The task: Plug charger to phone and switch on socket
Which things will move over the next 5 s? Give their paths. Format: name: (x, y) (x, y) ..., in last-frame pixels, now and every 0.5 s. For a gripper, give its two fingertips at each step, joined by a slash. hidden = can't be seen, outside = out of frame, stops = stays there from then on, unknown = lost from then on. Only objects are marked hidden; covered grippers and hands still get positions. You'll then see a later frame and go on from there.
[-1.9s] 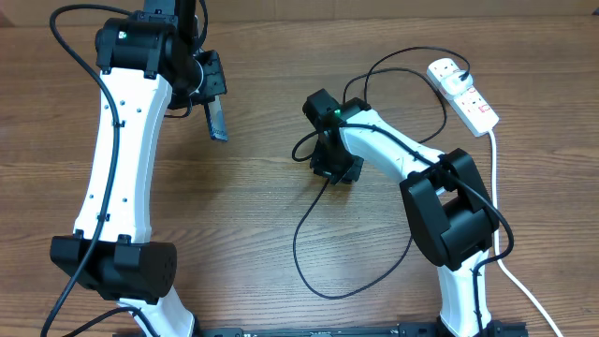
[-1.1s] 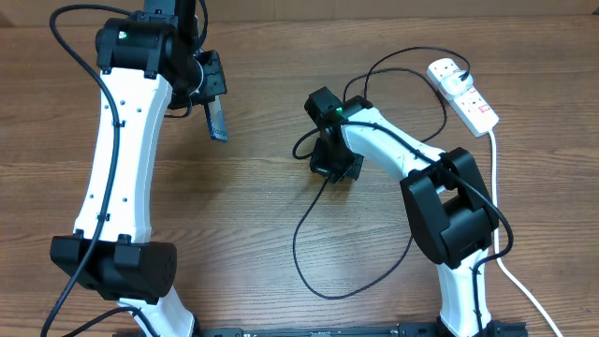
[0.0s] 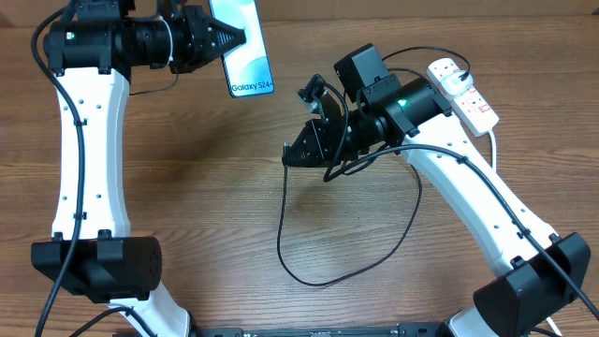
Galaxy smartphone with blue screen: (241, 45) (253, 61) (265, 77) (269, 79) (271, 77) (271, 78) (237, 87) (196, 100) (187, 103) stops
robot's left gripper: (241, 39)/(241, 39) (254, 63)/(254, 63) (268, 75)/(268, 75) (269, 75)/(269, 75) (273, 73)/(273, 73) (275, 75)/(275, 75) (243, 77)/(243, 77) (186, 92)/(186, 92) (185, 95)/(185, 95) stops
robot's right gripper: (289, 163)/(289, 163) (279, 161)/(279, 161) (277, 159)/(277, 159) (278, 155)/(278, 155) (275, 152)/(275, 152) (275, 152)/(275, 152) (286, 154)/(292, 154) (269, 174)/(297, 173) (250, 206)/(268, 202) (258, 213)/(270, 211) (261, 235)/(268, 233)

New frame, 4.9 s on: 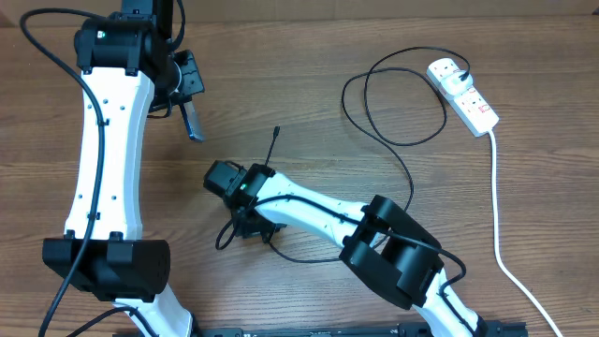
Galaxy smartphone with blue screen: (186, 104) (185, 104) (181, 104) (171, 105) (169, 106) (173, 107) stops
black charging cable: (366, 150) (380, 155) stops
robot's left gripper: (183, 95)/(183, 95) (182, 95)/(183, 95) (182, 95)/(182, 95) (157, 97)/(157, 97) (167, 97)/(167, 97) stops
robot's right gripper: (254, 231)/(266, 228) (299, 246)/(299, 246) (320, 275)/(320, 275) (317, 203)/(351, 204) (306, 100)/(351, 109) (307, 86)/(344, 97) (322, 139)/(342, 148) (319, 154)/(337, 161) (321, 153)/(335, 156) (329, 152)/(335, 154) (327, 155)/(327, 155)

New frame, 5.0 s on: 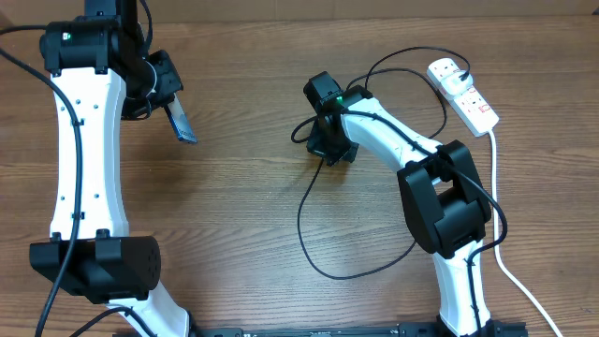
Galaxy smartphone with blue screen: (174, 108) (199, 76) (236, 66) (254, 61) (254, 61) (255, 61) (255, 61) (257, 62) (257, 63) (255, 64) (252, 68)
black charging cable: (384, 156) (379, 158) (372, 156) (367, 151) stops
robot's left gripper: (170, 99)/(170, 99) (200, 74)/(200, 74) (244, 60)/(244, 60) (254, 55)/(254, 55) (254, 55)/(254, 55) (254, 55)/(255, 55) (256, 55)/(256, 55) (259, 56)/(259, 56) (258, 58)/(258, 58) (258, 61)/(258, 61) (252, 62)/(252, 62)
robot's right gripper: (327, 155)/(327, 155) (306, 160)/(306, 160) (276, 161)/(276, 161) (269, 152)/(269, 152) (266, 147)/(266, 147) (266, 146)/(266, 146) (265, 145)/(265, 145) (265, 146)/(265, 146) (266, 144)/(266, 144) (265, 143)/(265, 143) (262, 140)/(262, 140)

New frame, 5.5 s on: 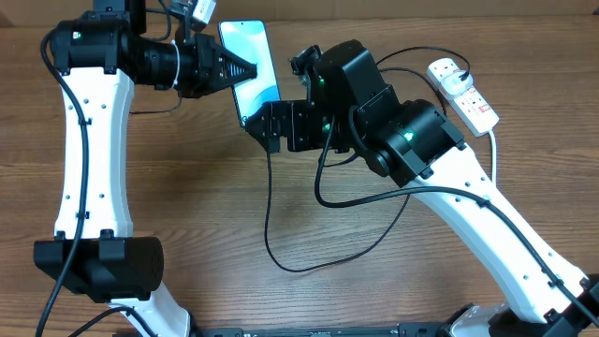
Galaxy smartphone with blue screen: (251, 73) (247, 92) (279, 117) (284, 122) (284, 127) (282, 132) stops
black charging cable: (365, 151) (362, 155) (364, 162) stops
robot's left gripper: (251, 71)/(251, 71) (237, 89)/(237, 89) (280, 116)/(280, 116) (285, 122)/(285, 122) (284, 126)/(284, 126) (269, 133)/(279, 130) (253, 137)/(281, 131) (209, 79)/(245, 71) (169, 67)/(227, 61) stops
robot's right gripper: (253, 129)/(297, 123) (333, 114)/(382, 123) (384, 113)/(432, 129) (386, 112)/(434, 128) (386, 111)/(434, 127) (386, 111)/(434, 127) (386, 111)/(434, 127) (436, 84)/(480, 107) (492, 56)/(533, 80) (496, 72)/(535, 92) (485, 76)/(522, 96)

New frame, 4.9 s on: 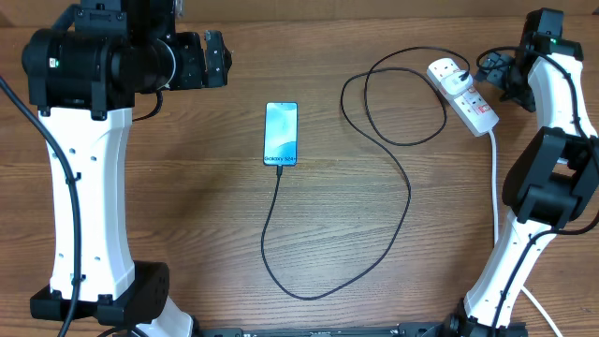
robot's right gripper: (485, 77)/(522, 97) (480, 82)/(517, 102) (476, 87)/(511, 108) (476, 90)/(511, 111) (475, 89)/(510, 111) (472, 90)/(508, 110) (468, 99)/(505, 120) (491, 83)/(542, 111) (474, 148)/(541, 162) (461, 196)/(519, 199) (458, 197)/(515, 200)

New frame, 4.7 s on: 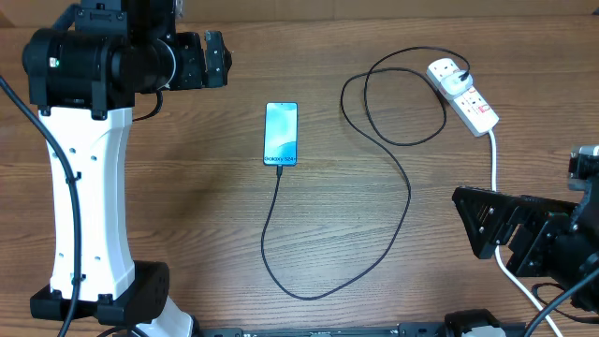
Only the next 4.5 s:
robot's right gripper: (459, 197)/(517, 200) (458, 197)/(515, 200) (451, 197)/(509, 202) (447, 208)/(503, 211) (434, 201)/(485, 200) (423, 198)/(472, 192) (417, 195)/(464, 185) (411, 193)/(459, 180) (404, 199)/(452, 183) (407, 197)/(456, 183)

